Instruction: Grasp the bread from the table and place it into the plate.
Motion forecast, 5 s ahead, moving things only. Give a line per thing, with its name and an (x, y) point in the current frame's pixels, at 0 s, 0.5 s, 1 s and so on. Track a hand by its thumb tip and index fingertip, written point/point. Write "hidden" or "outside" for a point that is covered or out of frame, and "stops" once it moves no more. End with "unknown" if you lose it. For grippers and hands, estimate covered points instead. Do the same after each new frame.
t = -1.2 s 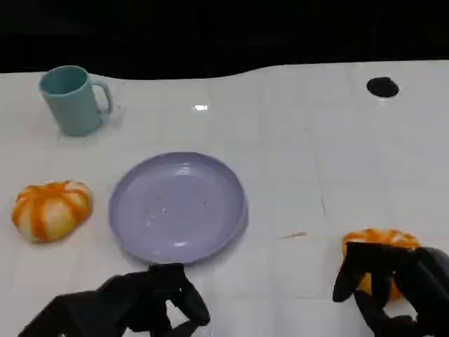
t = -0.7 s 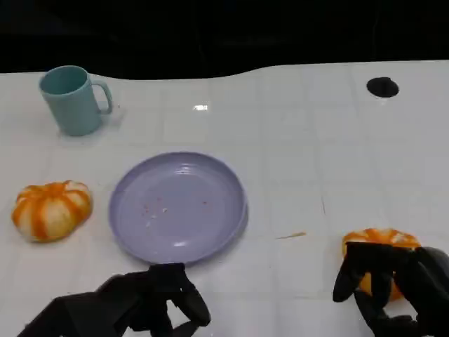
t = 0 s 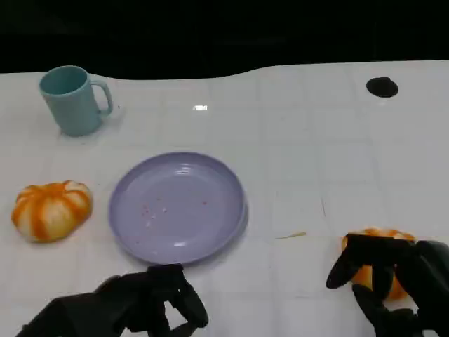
orange-striped bread roll: (382, 265) (382, 265) (382, 265) (382, 265) (379, 263) (370, 248) (342, 230) (303, 214) (260, 203) (221, 199) (203, 209)
left robot hand: (192, 326)/(203, 324) (192, 325)/(203, 323) (192, 324)/(203, 322) (192, 322)/(203, 320) (193, 323)/(205, 321) (194, 324)/(205, 323) (196, 324)/(207, 323) (199, 324)/(210, 322) (202, 326)/(214, 325) (205, 332)/(217, 330) (206, 333)/(218, 331)
right robot hand: (355, 286)/(330, 285) (365, 291)/(335, 251) (382, 305)/(350, 230) (381, 309)/(353, 233) (371, 301)/(349, 236) (353, 280)/(337, 228) (323, 260)/(311, 220) (285, 247)/(276, 214) (242, 237)/(235, 208) (203, 229)/(193, 196) (190, 226)/(171, 178)

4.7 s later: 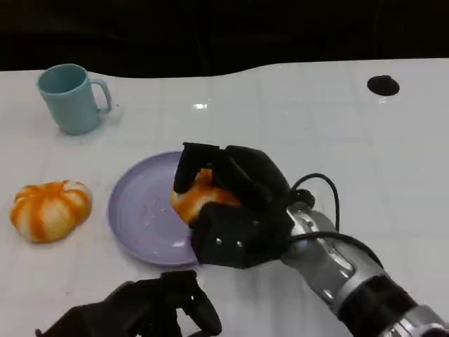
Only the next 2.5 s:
orange-striped bread roll: (208, 198) (199, 216) (197, 220) stops
right robot hand: (191, 225)/(179, 190) (190, 226)/(166, 170) (197, 227)/(171, 159) (236, 249)/(208, 184) (285, 264)/(259, 226) (336, 277)/(313, 269)

